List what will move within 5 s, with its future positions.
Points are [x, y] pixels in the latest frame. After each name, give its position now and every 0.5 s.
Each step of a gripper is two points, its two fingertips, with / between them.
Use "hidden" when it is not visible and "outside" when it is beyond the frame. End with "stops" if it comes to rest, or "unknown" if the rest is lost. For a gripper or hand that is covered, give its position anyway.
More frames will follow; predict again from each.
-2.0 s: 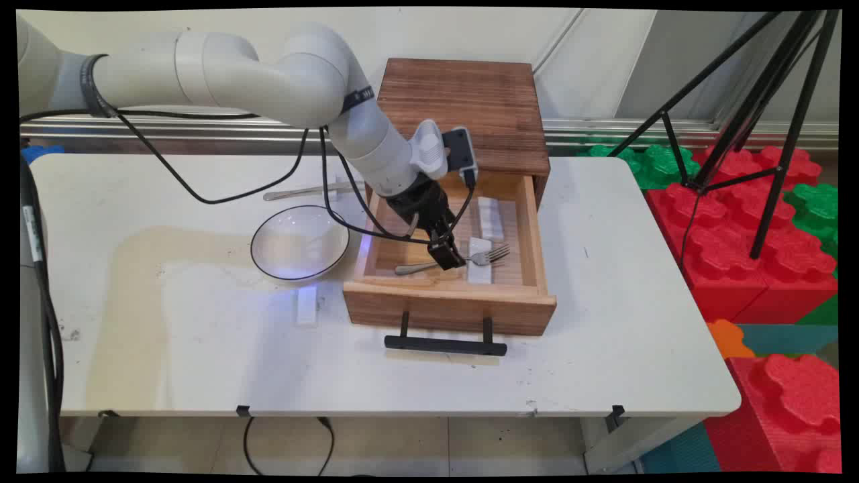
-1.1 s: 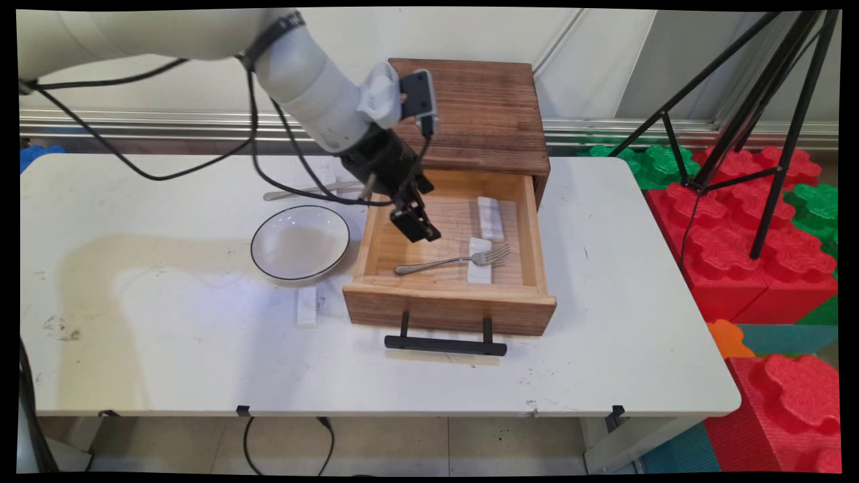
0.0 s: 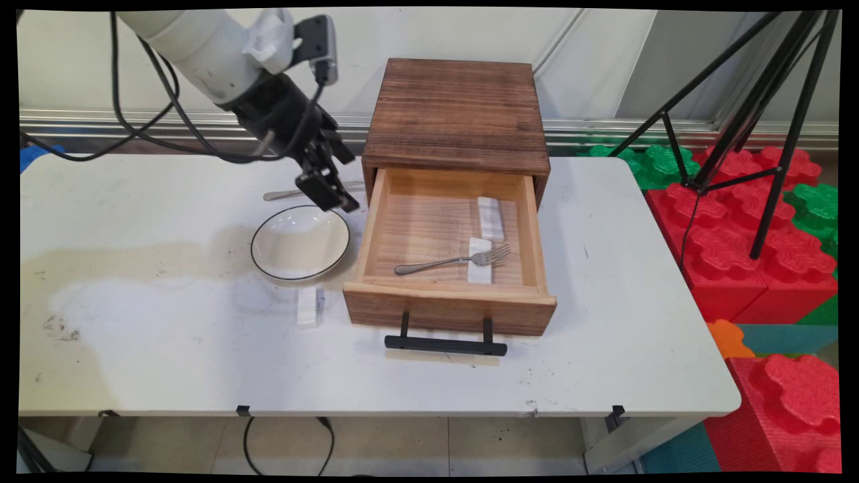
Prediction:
black robot gripper: [350, 211]/[350, 195] [316, 197]/[317, 181] [295, 197]/[297, 183] [289, 201]/[290, 186] [297, 201]/[298, 186] [302, 199]/[303, 185] [302, 200]/[303, 187] [302, 202]/[303, 189] [302, 201]/[303, 190] [302, 198]/[302, 190] [300, 194]/[300, 188]

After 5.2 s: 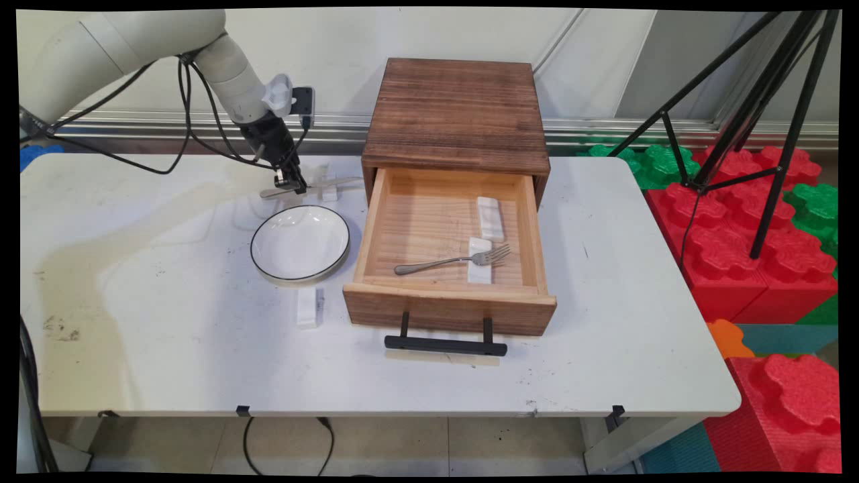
silver table knife: [313, 186] [303, 177] [295, 168] [319, 163] [348, 160] [379, 160] [420, 173] [448, 183] [458, 193] [455, 203] [450, 212]
black robot gripper: [299, 192]/[299, 186] [291, 183]/[291, 177] [283, 175]/[283, 169] [305, 172]/[305, 165] [331, 170]/[331, 162] [361, 171]/[360, 163] [402, 183]/[401, 175] [431, 193]/[429, 184] [442, 203]/[440, 195] [439, 213]/[438, 206] [435, 222]/[434, 215]

